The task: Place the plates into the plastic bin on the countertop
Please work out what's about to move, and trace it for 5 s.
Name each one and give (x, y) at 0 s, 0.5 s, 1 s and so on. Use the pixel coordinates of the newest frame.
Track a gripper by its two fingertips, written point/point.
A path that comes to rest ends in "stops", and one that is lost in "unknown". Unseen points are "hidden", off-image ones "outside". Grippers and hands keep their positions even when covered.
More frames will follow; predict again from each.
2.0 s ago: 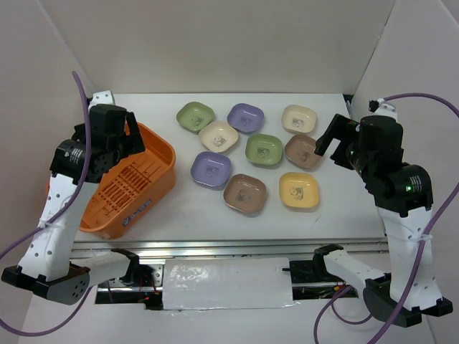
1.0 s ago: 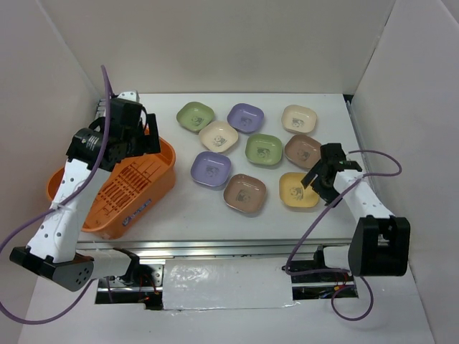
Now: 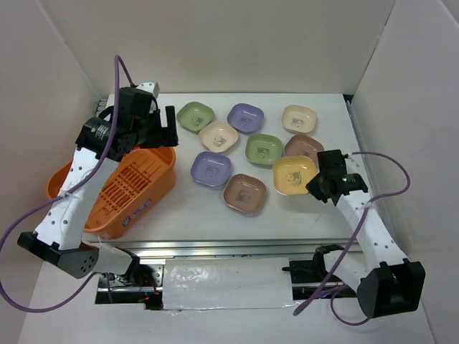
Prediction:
yellow plate: (295, 175) (255, 151) (231, 144) (199, 133) (141, 149) (136, 156) (136, 161) stops
brown plate: (245, 193) (245, 193) (245, 193) (245, 193) (245, 193) (245, 193) (244, 194) (244, 195) (248, 183) (238, 162) (131, 132)
robot's left gripper: (149, 139)/(177, 138) (195, 151)/(217, 147) (205, 154)/(217, 150) (176, 133)/(176, 133) (125, 163)/(125, 163) (121, 171)/(122, 169) (105, 159)/(124, 143) (140, 145)/(164, 134) (214, 166)/(237, 169) (217, 159)/(217, 159) (110, 155)/(110, 155)
robot's right gripper: (311, 191)/(311, 191) (274, 163)/(274, 164) (254, 158)/(255, 158) (247, 143)/(268, 159) (270, 168)/(291, 182) (266, 176)/(287, 187) (260, 185)/(279, 195) (262, 199)/(262, 199) (269, 182)/(269, 182) (264, 171)/(285, 182) (241, 166)/(260, 177)

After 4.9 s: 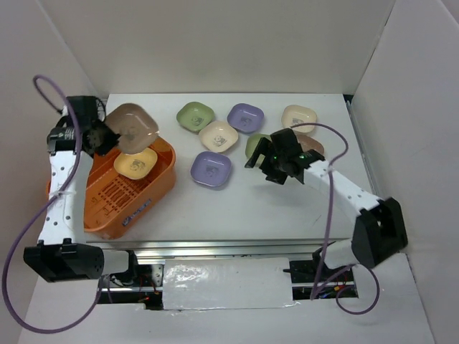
brown plate: (131, 128) (130, 152) (135, 160) (135, 161) (135, 161) (135, 161) (135, 161) (135, 161) hidden hidden hidden
purple plate: (211, 169) (211, 169) (211, 169) (213, 170) (218, 165) (200, 153) (129, 133) (133, 155) (134, 159) stops
brown plate: (304, 151) (304, 151) (304, 151) (304, 151) (304, 151) (304, 151) (304, 151) (304, 151) (304, 151) (308, 154) (292, 152)
robot's left gripper: (117, 143)/(117, 143) (119, 168)/(119, 168) (116, 166)/(128, 146) (115, 144)/(137, 128) (165, 144)/(189, 140) (204, 157)/(204, 157) (112, 141)/(112, 141) (121, 167)/(124, 162) (109, 152)/(124, 132) (124, 150)/(145, 135) (149, 137)/(173, 128)
robot's right gripper: (246, 166)/(266, 177) (232, 169)/(252, 180) (227, 168)/(246, 178) (228, 176)/(230, 178) (237, 176)/(237, 176) (241, 165)/(244, 166) (253, 159)/(274, 171) (252, 161)/(272, 172) (283, 160)/(299, 177) (318, 163)/(327, 177) (324, 171)/(324, 171)

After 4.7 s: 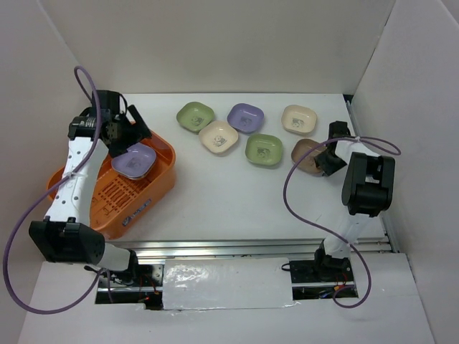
brown plate: (310, 156) (283, 150) (256, 144) (220, 137) (136, 135) (133, 157) stops
green plate: (264, 150) (264, 150) (264, 150) (264, 150) (264, 150) (264, 150) (263, 148) (253, 146) (237, 143) (120, 101) (127, 146)
robot's left gripper: (127, 150)/(149, 137) (177, 131)/(201, 126) (216, 149)/(237, 145) (210, 141)/(210, 141) (107, 146)/(107, 146) (117, 174)/(125, 154) (108, 149)/(123, 128) (171, 123)/(194, 116) (217, 149)/(217, 149) (121, 120)/(121, 120) (120, 165)/(120, 165)
robot's right gripper: (319, 167)/(325, 175) (317, 168)/(317, 168) (274, 157)/(274, 157) (250, 144)/(272, 155) (275, 139)/(293, 154) (278, 142)/(295, 156) (277, 151)/(287, 157) (269, 158)/(269, 158) (257, 147)/(257, 147) (260, 138)/(282, 150) (246, 136)/(265, 148)

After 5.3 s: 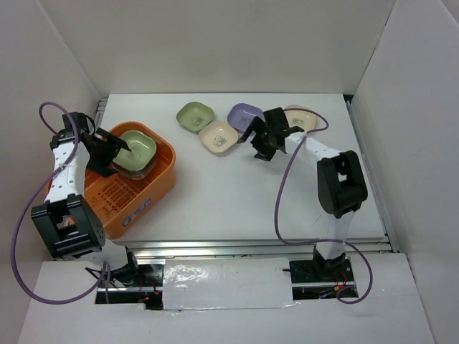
cream plate: (218, 136) (218, 136) (216, 145) (214, 140) (216, 140) (216, 139) (204, 139) (172, 147) (140, 155) (133, 157) (133, 157)
robot's left gripper: (118, 170)/(128, 151) (112, 142)/(129, 122) (118, 128)/(141, 115) (191, 141)/(210, 140) (191, 135)/(208, 135) (177, 128)/(200, 128) (182, 129)/(182, 129) (97, 144)/(97, 144) (108, 162)/(122, 143) (100, 141)/(119, 122) (116, 144)/(138, 130)
robot's right gripper: (238, 142)/(254, 156) (223, 133)/(237, 146) (234, 152)/(234, 152) (237, 138)/(237, 138) (237, 138)/(237, 138) (241, 138)/(241, 138) (229, 129)/(252, 138) (266, 125)/(286, 138) (278, 124)/(294, 140) (307, 113)/(321, 129) (311, 122)/(319, 130)

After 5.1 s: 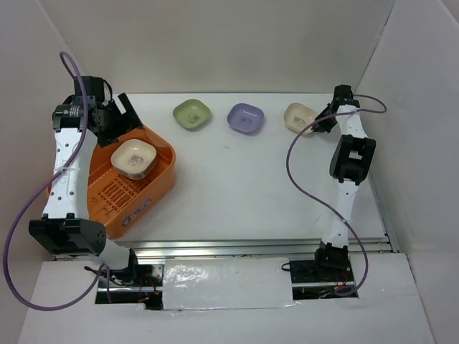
cream plate: (301, 118) (288, 111) (235, 139) (212, 138) (118, 125) (123, 143) (133, 156) stops
purple plate: (245, 118) (245, 118) (245, 118) (245, 118) (245, 118) (245, 118) (245, 118) (246, 118) (248, 121) (228, 124) (207, 137)
robot's left gripper: (119, 140)/(142, 127) (178, 133)/(202, 130) (198, 134)/(221, 132) (204, 135)/(204, 135) (96, 138)/(96, 138) (106, 163)/(106, 163) (112, 164)/(127, 144) (102, 145)/(123, 127) (124, 137)/(147, 125) (182, 129)/(205, 125) (187, 133)/(187, 133)
robot's right gripper: (312, 130)/(313, 131) (303, 125)/(303, 125) (253, 149)/(253, 149) (236, 141)/(258, 148) (259, 129)/(279, 140) (255, 130)/(274, 142) (251, 130)/(268, 142) (252, 121)/(266, 132) (263, 134)/(263, 134) (245, 131)/(245, 131) (217, 144)/(238, 148)

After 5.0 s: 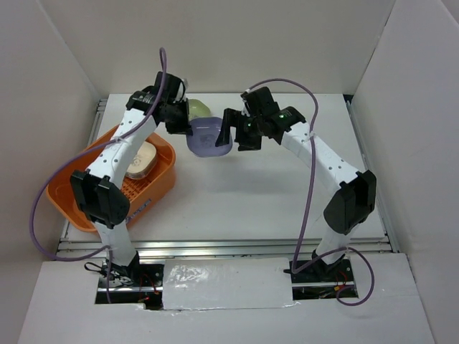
purple plate: (209, 137) (138, 139) (131, 151) (133, 154) stops
green plate: (191, 114) (191, 114) (191, 114) (191, 114) (191, 114) (191, 114) (192, 114) (192, 114) (201, 112) (214, 86) (137, 63)
robot's left gripper: (190, 133)/(190, 133) (99, 143)/(99, 143) (108, 165)/(114, 157) (108, 169)/(124, 150) (119, 147)/(140, 133) (181, 110)/(203, 105) (187, 118)/(203, 106) (178, 123)/(192, 110) (190, 124)/(190, 124) (214, 108)/(214, 108) (111, 116)/(111, 116)
robot's right gripper: (217, 144)/(238, 148) (235, 133)/(254, 143) (222, 129)/(235, 141) (205, 119)/(218, 134) (206, 119)/(216, 135) (254, 123)/(264, 143) (262, 150)/(274, 168) (257, 152)/(269, 170) (255, 152)/(267, 170) (267, 145)/(277, 164) (271, 143)/(280, 162)

